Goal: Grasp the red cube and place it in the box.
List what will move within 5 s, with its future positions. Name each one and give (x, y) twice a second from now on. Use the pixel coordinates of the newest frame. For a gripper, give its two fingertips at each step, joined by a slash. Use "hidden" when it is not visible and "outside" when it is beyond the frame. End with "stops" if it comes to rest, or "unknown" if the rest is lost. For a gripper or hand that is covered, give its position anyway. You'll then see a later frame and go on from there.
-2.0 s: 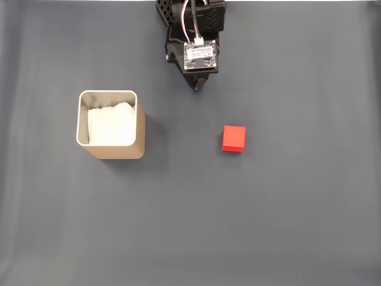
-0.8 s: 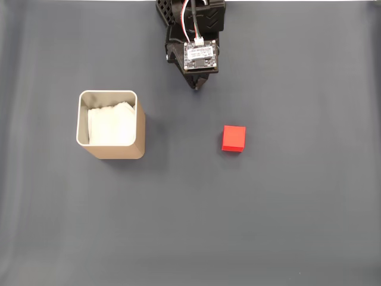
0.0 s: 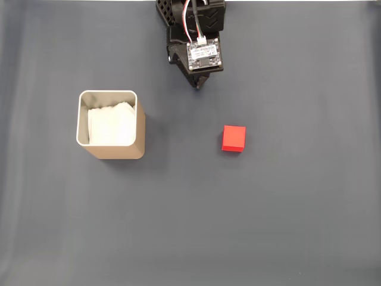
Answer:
black robot gripper: (195, 88)/(198, 89) (195, 87)/(198, 88) (191, 101)/(195, 102) (195, 108)/(200, 109) (207, 103)/(218, 104) (222, 94)/(242, 95) (228, 90)/(264, 90) (225, 104)/(272, 101) (225, 118)/(274, 109) (215, 126)/(262, 113) (211, 134)/(259, 124)

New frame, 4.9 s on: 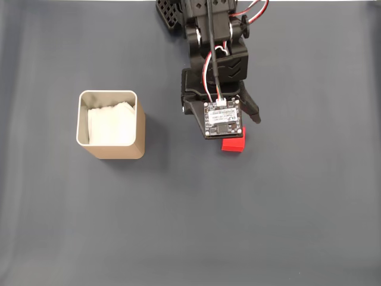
red cube: (234, 138) (234, 138) (234, 138) (234, 138) (234, 138) (234, 138) hidden hidden hidden (174, 110) (138, 115)
black robot gripper: (210, 133)/(258, 123) (214, 138)/(261, 127) (216, 140)/(263, 130) (218, 142)/(264, 133) (220, 144)/(262, 136) (220, 144)/(246, 140) (220, 141)/(245, 137) (215, 136)/(241, 133) (192, 121)/(220, 119) (158, 110)/(191, 114) (122, 111)/(158, 123)

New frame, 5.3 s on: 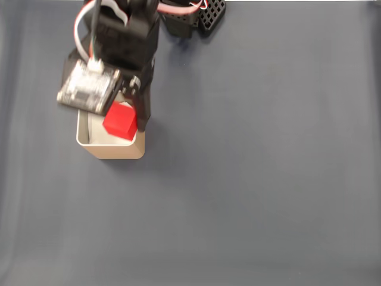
red cube: (121, 121) (105, 120) (101, 115) (101, 115) (122, 120) (117, 127) (110, 132) stops
black robot gripper: (106, 115)/(142, 131) (91, 115)/(125, 131) (88, 109)/(121, 126) (89, 109)/(122, 126) (91, 110)/(128, 132) (92, 109)/(135, 133) (95, 111)/(136, 131) (103, 116)/(127, 127) (111, 121)/(118, 123) (155, 108)/(161, 110) (177, 100)/(182, 101)

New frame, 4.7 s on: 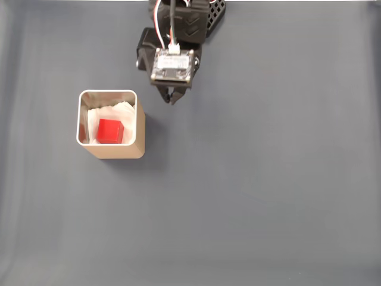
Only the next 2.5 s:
black robot gripper: (167, 102)/(173, 104) (184, 98)/(189, 99) (186, 94)/(190, 95) (188, 90)/(192, 91) (190, 88)/(193, 88) (191, 88)/(194, 88)

